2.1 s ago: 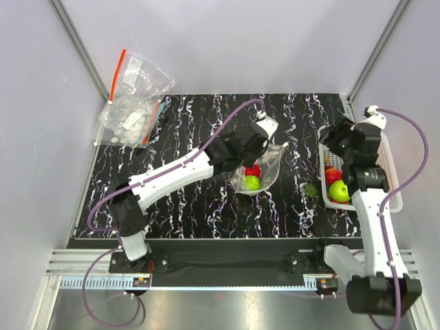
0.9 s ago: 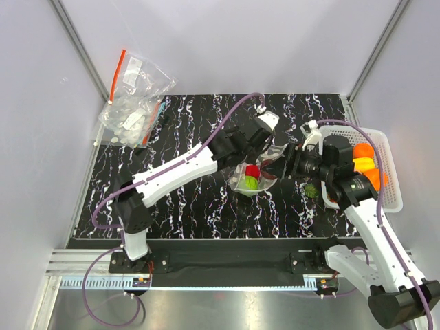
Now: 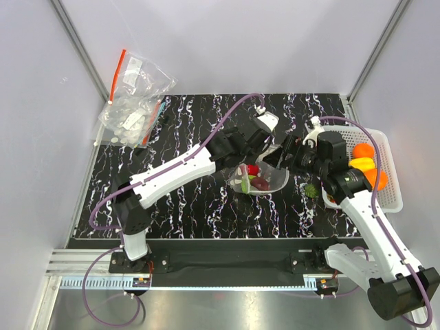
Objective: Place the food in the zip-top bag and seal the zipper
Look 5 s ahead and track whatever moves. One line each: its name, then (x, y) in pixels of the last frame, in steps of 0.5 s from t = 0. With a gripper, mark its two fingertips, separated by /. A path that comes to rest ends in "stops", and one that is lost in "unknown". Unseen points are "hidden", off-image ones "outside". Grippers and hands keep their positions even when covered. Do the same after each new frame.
dark purple fruit: (260, 184) (254, 183) (253, 184) (251, 185) (248, 187) (245, 188) (245, 188) (248, 188) (254, 186) (254, 184) hidden
green apple: hidden hidden (340, 191) (340, 191) (340, 191) (340, 192) (341, 183) (327, 164) (295, 153) (273, 166) (267, 176)
robot's right gripper: (264, 159)/(280, 163) (273, 162)/(286, 166) (271, 170)/(284, 175) (307, 153)/(329, 165) (344, 169)/(360, 191) (339, 179)/(353, 199) (345, 177)/(355, 194) (324, 149)/(339, 162) (290, 149)/(301, 152) (269, 163)/(280, 165) (264, 158)/(282, 162)

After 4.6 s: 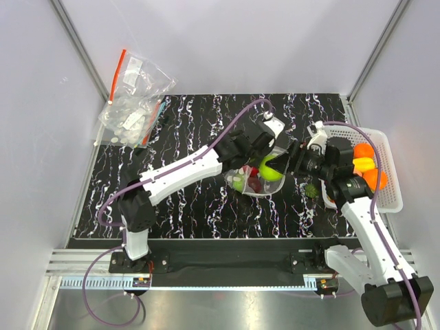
clear zip-top bag with white dots: (257, 173) (258, 171) (255, 174) (253, 175) (257, 174) (258, 176) (253, 180) (237, 165) (234, 180) (246, 181) (246, 180)
bumpy light green fruit: (239, 183) (240, 183) (236, 181) (235, 180) (252, 189) (263, 200) (251, 205) (224, 193) (219, 196) (231, 201) (232, 202)
bright red fruit: (250, 171) (247, 170) (249, 168) (250, 167) (260, 173) (264, 180) (249, 184) (234, 171) (219, 178) (239, 183) (239, 183)
dark purple fruit: (254, 184) hidden hidden hidden hidden (268, 186) hidden (238, 176) (238, 189) (248, 195) (247, 194)
green apple: (272, 168) (266, 178) (258, 184) (256, 186) (256, 177) (254, 170) (250, 172) (243, 158) (241, 172) (257, 180) (257, 179)
robot's left gripper: (256, 155)/(256, 155) (254, 154)/(254, 154) (253, 155)/(253, 155) (251, 155)/(251, 155) (246, 153)/(246, 153) (228, 167)/(228, 167) (239, 170)/(239, 170) (234, 148)/(234, 148) (233, 174)/(233, 174) (239, 158)/(239, 158) (237, 161)/(237, 161)
robot's right gripper: (267, 163)/(279, 165) (264, 157)/(282, 161) (273, 167)/(287, 171) (271, 186)/(282, 190) (268, 182)/(268, 182) (266, 162)/(266, 162) (276, 168)/(276, 168) (256, 165)/(256, 165) (258, 182)/(262, 183) (285, 169)/(298, 173) (322, 156)/(337, 168)

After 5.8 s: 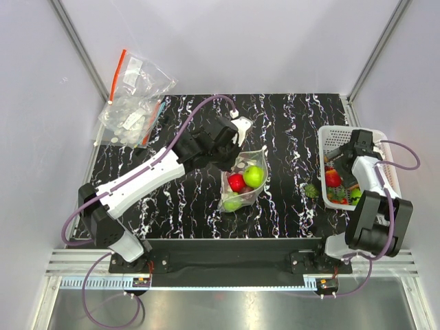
bumpy light green fruit: (232, 202) (232, 202) (232, 202) (229, 201) (229, 200) (227, 198) (226, 197) stops
red-yellow apple: (334, 178) (334, 172) (335, 150) (282, 152) (259, 167) (247, 196) (245, 195) stops
small striped watermelon: (361, 197) (360, 197) (354, 197) hidden hidden hidden (353, 197) (353, 197) (353, 196) (353, 188) (349, 177)
peach: (351, 179) (351, 179) (349, 178) hidden hidden hidden hidden (348, 178) (348, 177) (344, 172) (339, 166)
robot's right gripper: (330, 162)/(341, 182) (331, 169)/(336, 181) (332, 148)/(341, 159) (282, 153)/(292, 155) (258, 170)/(267, 168) (256, 166)/(276, 165) (324, 154)/(347, 172) (357, 181)/(372, 203) (359, 178)/(371, 200) (353, 184)/(360, 202) (355, 167)/(365, 186)

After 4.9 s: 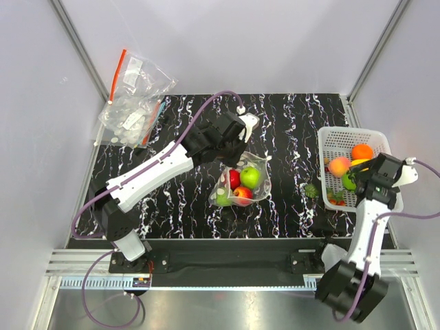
bright red fruit: (232, 179) (233, 179) (235, 177) (235, 177) (235, 176) (232, 175) (227, 176) (223, 179) (221, 178) hidden hidden
green apple: (250, 177) (251, 178) (253, 177) (253, 177) hidden (251, 174) (250, 170) (249, 169) (246, 168) (244, 173) (242, 174)
red-yellow apple: (242, 196) (243, 197) (243, 195) (244, 195) (244, 194) (243, 191) (243, 190) (242, 190) (240, 190) (233, 196) (232, 197)
small striped watermelon: (353, 180) (323, 158) (307, 157) (275, 166) (257, 174) (256, 165) (244, 170) (239, 169) (234, 169) (230, 176) (230, 177)
robot's left gripper: (238, 160)/(238, 160) (240, 161)/(240, 161) (242, 158)/(242, 158) (244, 157)/(244, 157) (243, 157)/(243, 157) (241, 157)/(241, 157) (237, 154)/(237, 154) (233, 155)/(233, 155) (229, 154)/(229, 154) (234, 161)/(234, 161) (232, 160)/(232, 160)
robot's right gripper: (356, 170)/(365, 188) (325, 150)/(336, 160) (308, 149)/(318, 154) (273, 159)/(284, 160) (253, 166)/(267, 167) (252, 156)/(268, 159) (245, 158)/(265, 160) (257, 162)/(272, 164) (263, 173)/(264, 173) (260, 152)/(272, 154) (261, 184)/(273, 187)

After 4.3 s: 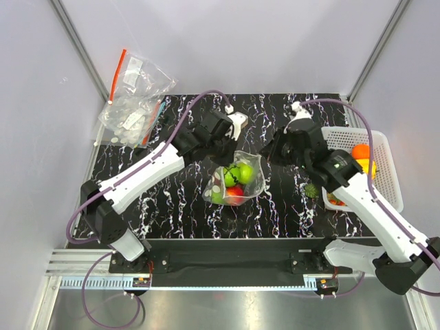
clear zip-top bag with white dots: (236, 179) (234, 181) (233, 181) (231, 179) (244, 175) (245, 180) (238, 180) (239, 183) (242, 186) stops
bumpy light green fruit: (218, 196) (217, 196) (215, 196) (213, 195) (239, 200) (237, 209) (226, 206) (229, 208) (235, 212) stops
bright red fruit: hidden hidden hidden hidden hidden hidden (221, 184) (226, 188) (231, 192) stops
green apple: (244, 173) (243, 174) (241, 174) (240, 173) (257, 171) (258, 177) (249, 173) (250, 178) (254, 182) (254, 181) (255, 179)
red-yellow apple: (234, 195) (232, 197) (231, 196) (229, 195) (246, 193) (249, 200) (241, 200) (242, 202) (246, 203) stops
small striped watermelon: (230, 175) (230, 176) (229, 176) (228, 175) (238, 174) (243, 178) (237, 179) (239, 182) (243, 184) stops
robot's left gripper: (233, 160)/(233, 160) (233, 160)/(233, 160) (231, 160)/(231, 160) (228, 157)/(228, 157) (229, 158)/(229, 158) (232, 160)/(232, 160) (236, 167)/(236, 167) (241, 175)/(243, 176) (237, 172)/(244, 177) (235, 169)/(244, 176) (243, 171)/(255, 182)
robot's right gripper: (260, 152)/(262, 152) (264, 174)/(277, 177) (257, 184)/(269, 187) (253, 185)/(264, 187) (256, 172)/(256, 172) (259, 169)/(259, 169) (254, 173)/(254, 173) (244, 169)/(250, 172) (244, 165)/(258, 170) (246, 158)/(263, 167) (249, 160)/(255, 163)

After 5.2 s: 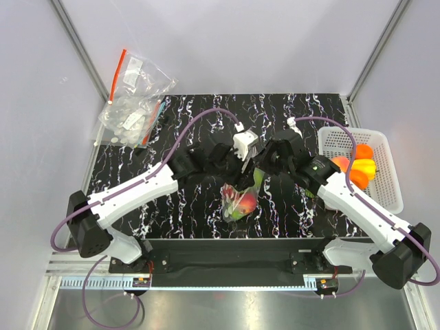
clear zip-top bag with white dots: (242, 188) (240, 188) (236, 188) (233, 191) (231, 193) (230, 192) (227, 188) stops
bumpy light green fruit: (235, 212) (233, 212) (226, 213) (222, 215) (221, 216) (220, 214) (216, 205) stops
green apple: (254, 179) (251, 181) (249, 182) (247, 185) (246, 187) (246, 188) (249, 192) stops
red-yellow apple: (246, 203) (243, 203) (234, 205) (231, 209) (230, 211) (227, 208) (220, 199) (218, 197) (220, 200) stops
small striped watermelon: (242, 184) hidden (232, 185) (230, 187) (229, 189) (230, 188) (232, 183) stops
robot's left gripper: (242, 172)/(254, 183) (246, 178)/(248, 179) (231, 181)/(231, 181) (223, 190)/(223, 190) (221, 192)/(221, 192) (222, 191)/(222, 191) (212, 174)/(213, 174) (222, 145)/(232, 157) (254, 160)/(257, 168) (261, 166)/(263, 172) (262, 165)/(264, 170)
robot's right gripper: (251, 161)/(253, 162) (251, 161)/(252, 161) (270, 145)/(288, 149) (263, 159)/(272, 154) (249, 168)/(252, 155) (242, 164)/(244, 155) (248, 161)/(248, 161) (257, 171)/(257, 171) stops

